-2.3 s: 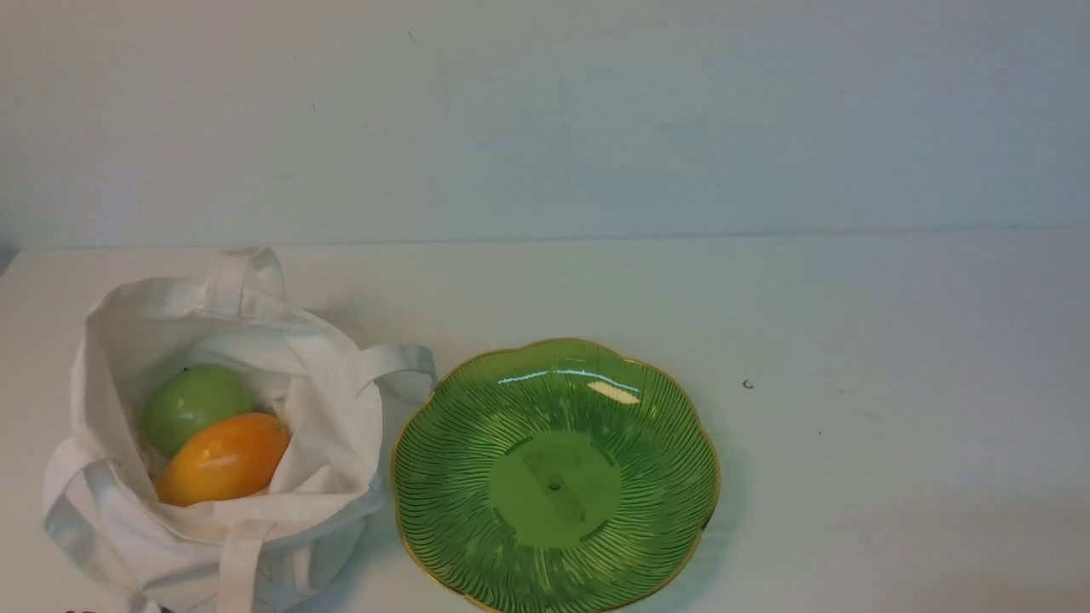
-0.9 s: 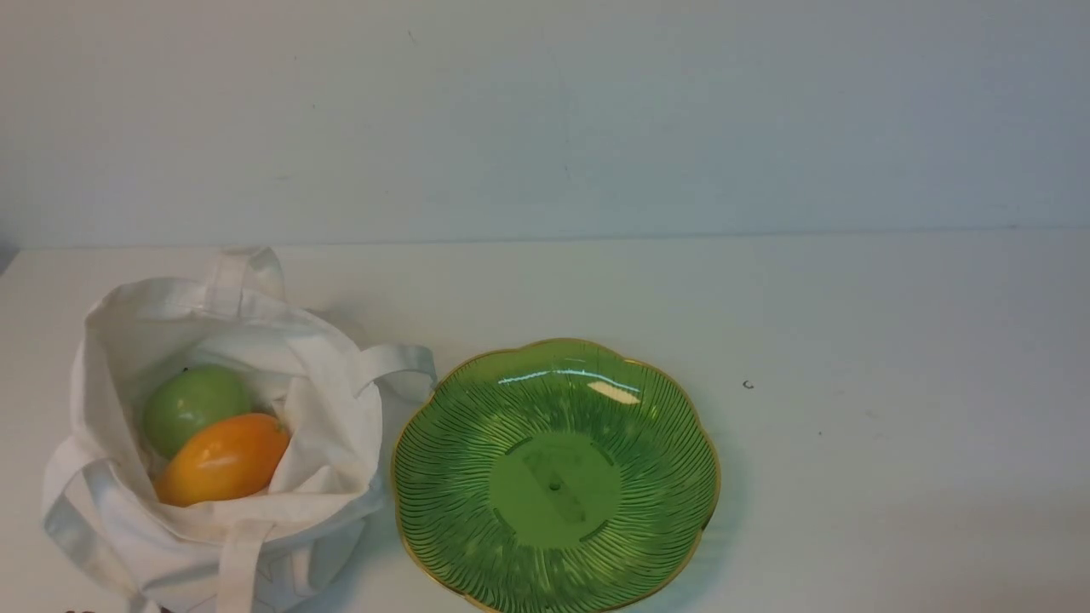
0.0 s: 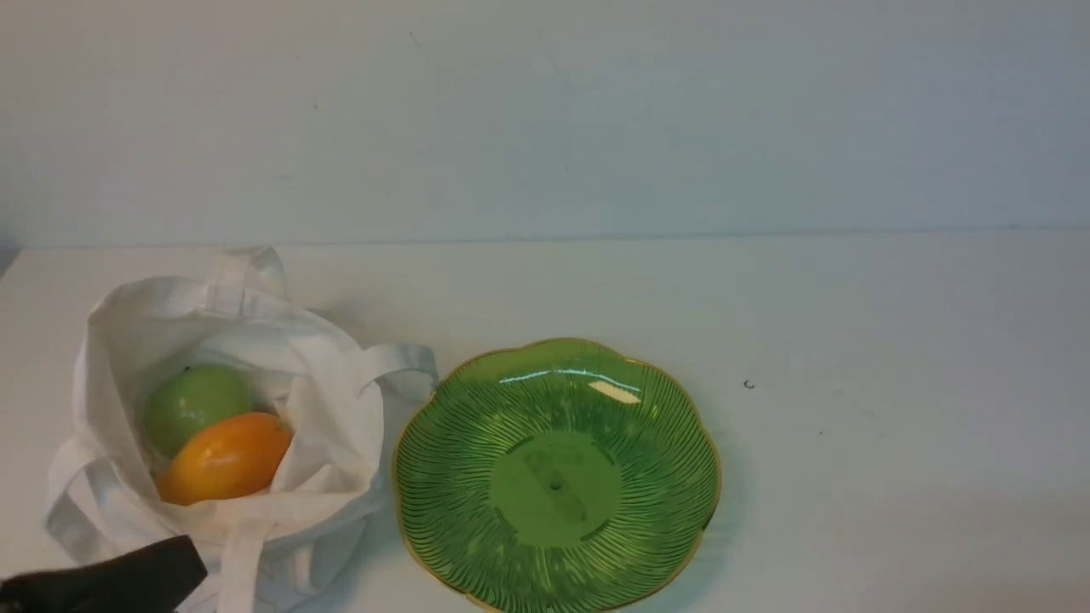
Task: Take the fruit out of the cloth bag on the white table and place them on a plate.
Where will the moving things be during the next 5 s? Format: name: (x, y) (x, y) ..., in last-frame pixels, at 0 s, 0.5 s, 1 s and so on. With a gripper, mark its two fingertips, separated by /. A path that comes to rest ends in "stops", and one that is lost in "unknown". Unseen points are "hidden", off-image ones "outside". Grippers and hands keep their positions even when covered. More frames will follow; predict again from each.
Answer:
orange mango: (225, 458) (225, 458) (225, 458) (225, 458) (225, 456) (225, 455) (224, 455) (221, 455) (212, 447) (239, 433) (414, 396)
robot's left gripper: (188, 565)/(190, 564) (200, 458)/(203, 458) (189, 439)/(233, 447) (191, 449)/(273, 469) (204, 444)/(258, 458) (219, 438)/(234, 442) (213, 432)/(229, 437) (196, 444)/(268, 464) (201, 447)/(265, 466) (173, 383)/(245, 401) (233, 347)/(309, 357)

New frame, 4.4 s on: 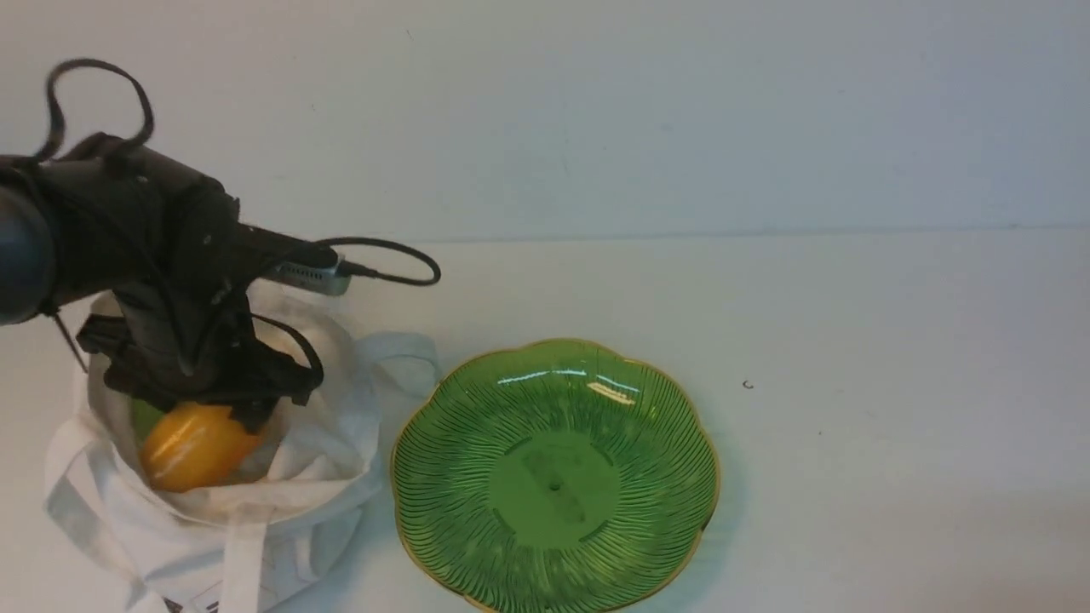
orange mango: (204, 441) (379, 403) (547, 392) (575, 450) (604, 454) (630, 497) stops
robot's left gripper: (183, 401)/(253, 419) (194, 363)/(270, 376) (532, 355)/(597, 371) (555, 422)/(615, 435) (544, 359)/(611, 372) (276, 339)/(276, 339) outside (14, 597)/(14, 597) (103, 594)/(103, 594) outside outside

